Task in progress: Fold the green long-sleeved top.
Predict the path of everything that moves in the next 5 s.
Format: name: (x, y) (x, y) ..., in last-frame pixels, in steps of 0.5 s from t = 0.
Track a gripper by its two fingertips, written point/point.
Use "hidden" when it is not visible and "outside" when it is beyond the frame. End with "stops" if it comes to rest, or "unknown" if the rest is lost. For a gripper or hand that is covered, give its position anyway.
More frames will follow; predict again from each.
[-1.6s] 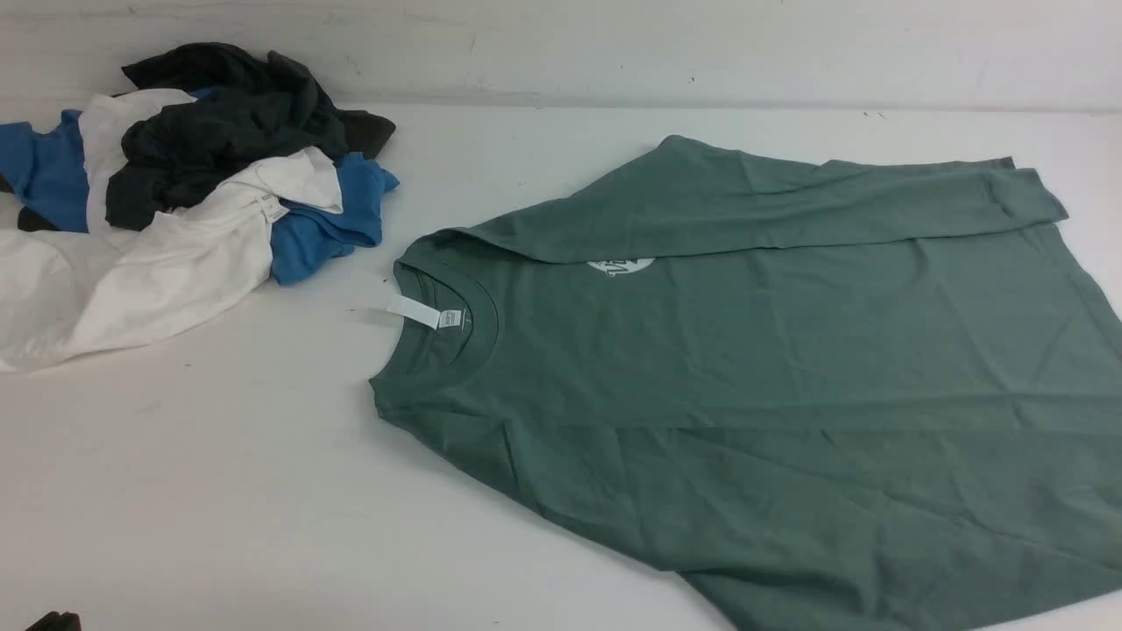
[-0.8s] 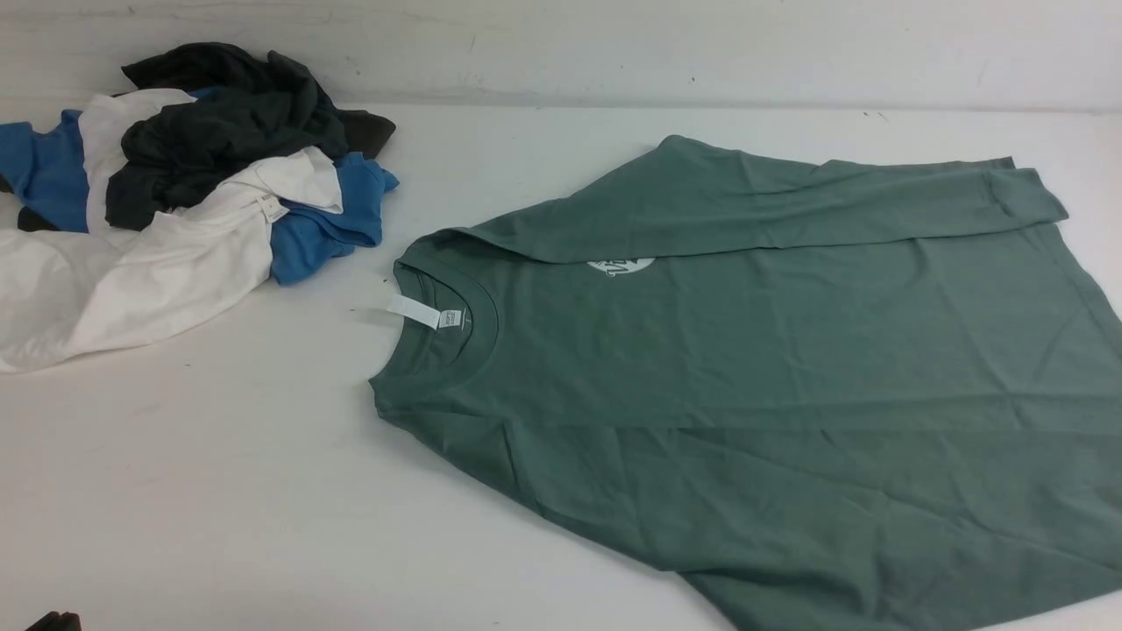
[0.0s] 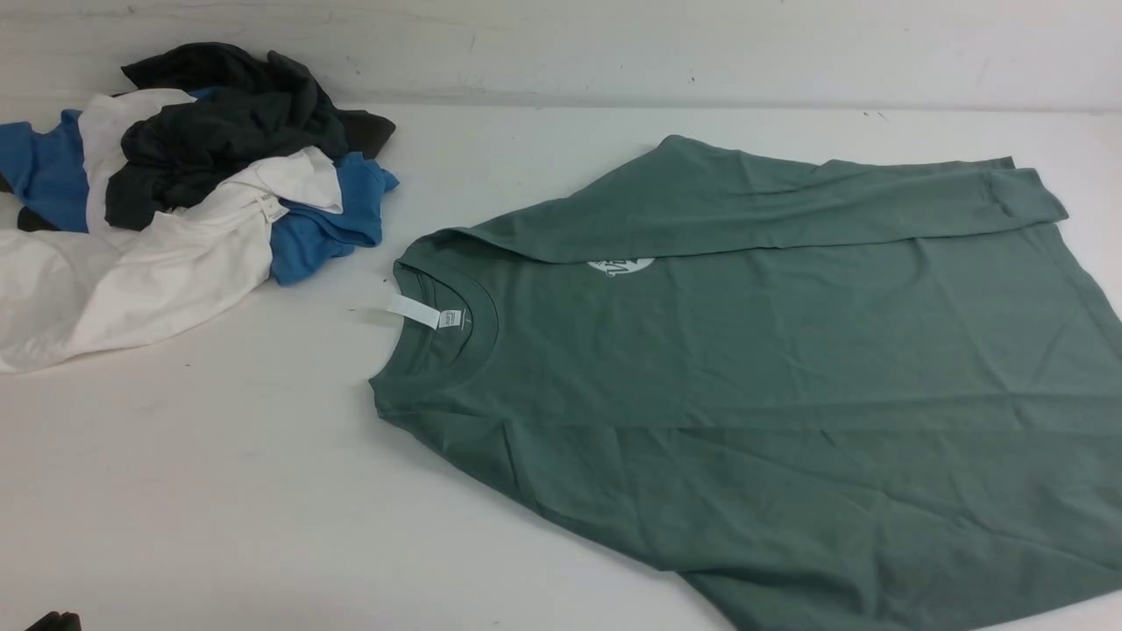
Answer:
green long-sleeved top: (803, 373) (803, 373) (803, 373) (803, 373) (803, 373) (803, 373) (799, 369) (799, 357) (805, 347) stops
robot's left gripper: outside outside (157, 602)/(157, 602) (169, 594)/(169, 594) (290, 564)/(290, 564) (330, 549)/(330, 549) (331, 545)/(331, 545) (339, 528)/(339, 528) (340, 502)/(340, 502) stops
robot's right gripper: outside outside outside outside outside outside outside outside outside (1029, 180)/(1067, 182) (1056, 191)/(1108, 211)

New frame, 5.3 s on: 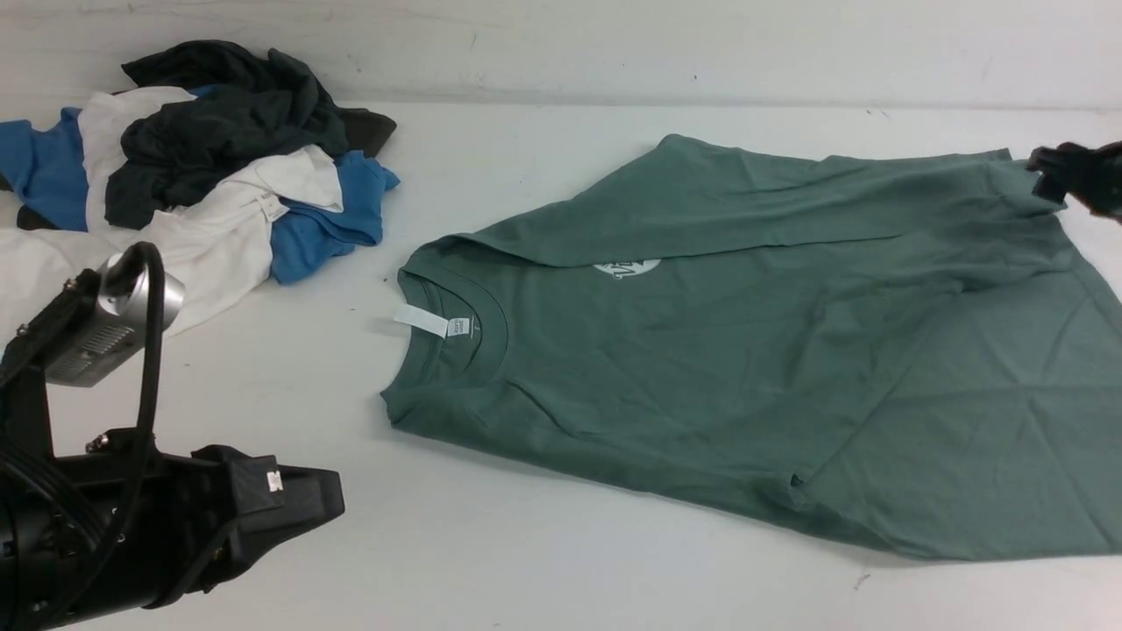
green long-sleeved top: (799, 347) (799, 347) (808, 380) (820, 402) (838, 409) (841, 410) (856, 409) (883, 407) stops
robot's left gripper: (334, 497)/(335, 497) (321, 483)/(322, 483) (314, 473)/(314, 472) (309, 482)/(309, 482) (308, 480)/(309, 480) (308, 480)/(309, 480) (308, 479)/(308, 479) (309, 480)/(309, 480) (314, 491)/(314, 491) stops
robot's right gripper: (1049, 186)/(1099, 203) (1024, 233)/(1050, 238) (987, 273)/(991, 273) (1111, 347)/(1116, 347) outside outside outside outside outside outside outside

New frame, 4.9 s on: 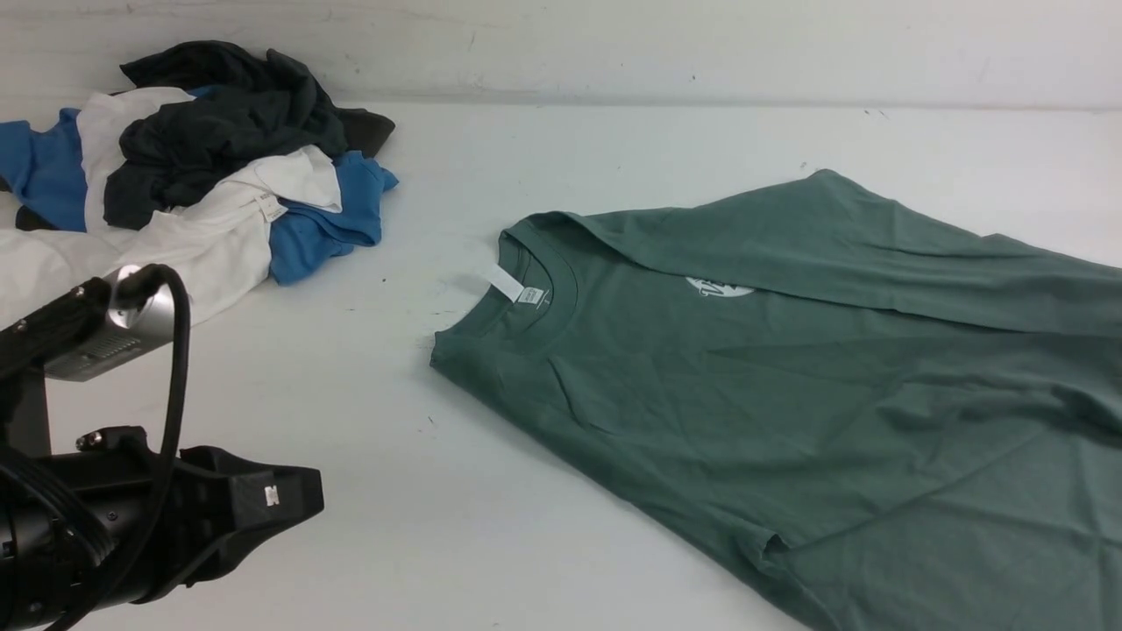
green long-sleeved top: (889, 407) (889, 401) (889, 411) (889, 417) (889, 417) (889, 417) (889, 417) (889, 417) (816, 422) (681, 442) (639, 450)
robot's left gripper: (315, 493)/(315, 492) (316, 491)/(317, 491) (307, 413)/(307, 413) (334, 427)/(334, 427) (356, 394)/(376, 389) (433, 350)/(474, 340) (455, 375)/(498, 366) (477, 390)/(516, 380) (445, 395)/(447, 394) (231, 515)/(233, 514) (169, 508)/(192, 502)
robot's right gripper: outside outside outside outside outside outside outside outside outside (958, 532)/(1039, 537) (928, 580)/(1007, 564)

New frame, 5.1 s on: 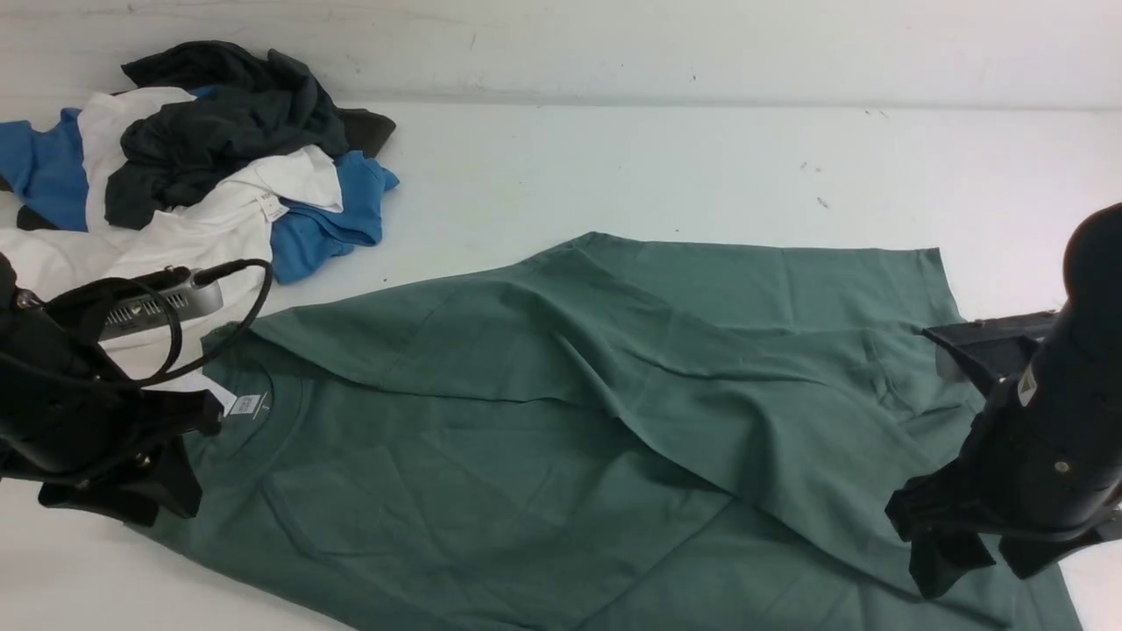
robot's left gripper: (159, 511)/(191, 504) (117, 558)/(161, 548) (153, 544)/(201, 528) (184, 546)/(188, 545) (171, 532)/(182, 528) (134, 530)/(185, 523) (349, 598)/(349, 598) (140, 557)/(167, 557) (171, 565)/(220, 553) (204, 554)/(207, 553) (200, 555)/(202, 554)
robot's right gripper: (928, 580)/(1007, 564) (926, 580)/(1005, 565) (931, 615)/(1011, 602) outside outside outside outside outside outside outside outside

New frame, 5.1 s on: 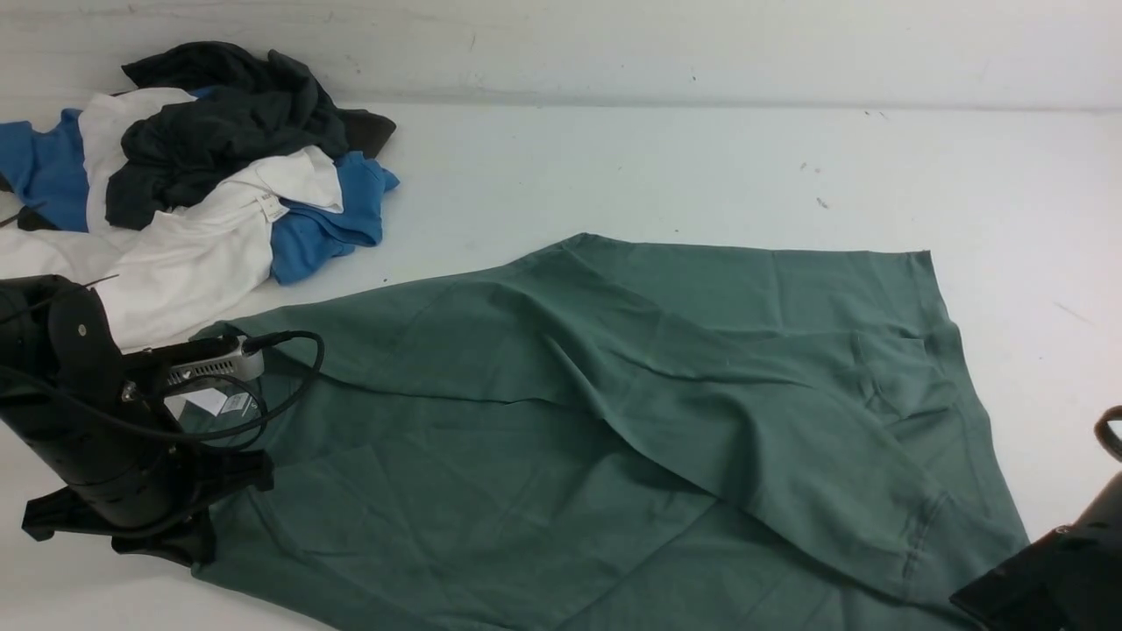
green long-sleeved top: (633, 452) (617, 468) (614, 434) (610, 400) (603, 356) (582, 351) (577, 352) stops
robot's left gripper: (200, 555)/(202, 554) (168, 599)/(170, 599) (142, 552)/(144, 551) (202, 376)/(204, 376) (227, 336)/(229, 335) (247, 333)/(251, 330) (226, 279)/(259, 262) (378, 236)/(419, 230) (488, 276)/(523, 289) (486, 322)/(514, 333) (503, 226)/(505, 226)
robot's right gripper: outside outside outside (994, 247)/(997, 247) (883, 172)/(885, 171) (841, 219)/(844, 218) (861, 221)/(901, 215) (928, 144)/(978, 145) (925, 142)/(975, 145) (923, 149)/(972, 151) (900, 179)/(947, 183)

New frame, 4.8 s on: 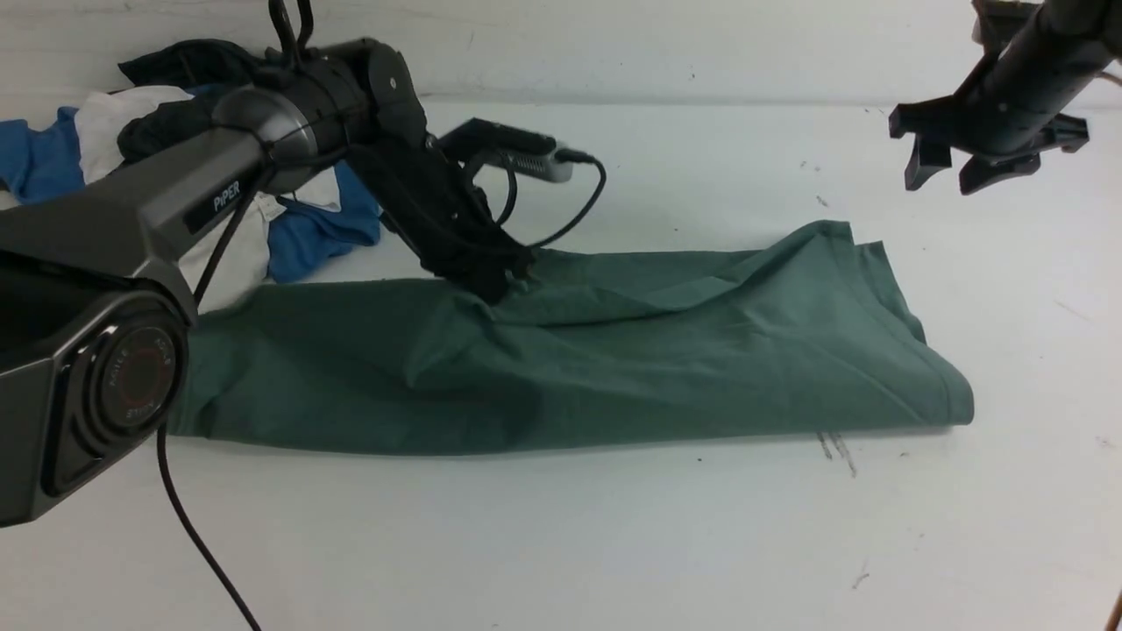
green long-sleeved top: (573, 349) (573, 343) (572, 338) (576, 328) (588, 310) (587, 307) (578, 313) (570, 319) (546, 329) (518, 339) (491, 349)
robot's left gripper: (499, 295)/(502, 296) (499, 230)/(502, 231) (497, 250)/(499, 250) (498, 250)/(500, 250) (499, 219)/(501, 219) (485, 225)/(513, 226) (269, 86)/(295, 83) (157, 323)/(158, 322) (148, 337)/(207, 323) (201, 387)/(248, 369) (83, 375)/(91, 374)
robot's right gripper: (910, 180)/(957, 183) (859, 210)/(903, 216) (830, 277)/(870, 277) (844, 283)/(855, 282) (895, 204)/(898, 204) (896, 266)/(904, 265) (918, 162)/(959, 160) (944, 215)/(979, 215) (933, 244)/(967, 245) (924, 259)/(957, 260) (1000, 271)/(1029, 270)

